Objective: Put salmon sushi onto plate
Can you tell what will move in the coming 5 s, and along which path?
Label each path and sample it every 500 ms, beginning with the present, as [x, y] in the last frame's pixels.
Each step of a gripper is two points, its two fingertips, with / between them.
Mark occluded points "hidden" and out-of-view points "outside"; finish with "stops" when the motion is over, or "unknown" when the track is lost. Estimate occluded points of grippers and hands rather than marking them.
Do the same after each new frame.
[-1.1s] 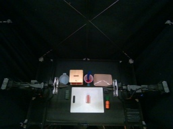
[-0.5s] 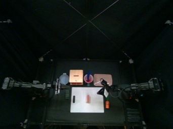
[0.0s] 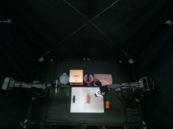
salmon sushi: [88, 99] [88, 99] hidden hidden hidden hidden hidden hidden hidden [103, 79] [103, 79]
right gripper: [94, 93]/[96, 97] [88, 96]/[90, 100] [86, 97]/[90, 100] [86, 98]/[90, 99] [87, 99]/[90, 99] [95, 96]/[98, 97] [100, 84]/[103, 85] [101, 81]/[104, 83] [100, 84]/[103, 86] [98, 86]/[101, 89] [92, 93]/[94, 95]

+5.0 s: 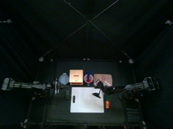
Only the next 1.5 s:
right gripper: [92, 93]/[94, 95] [97, 96]/[99, 97] [102, 98]/[105, 100] [105, 100]/[109, 102]

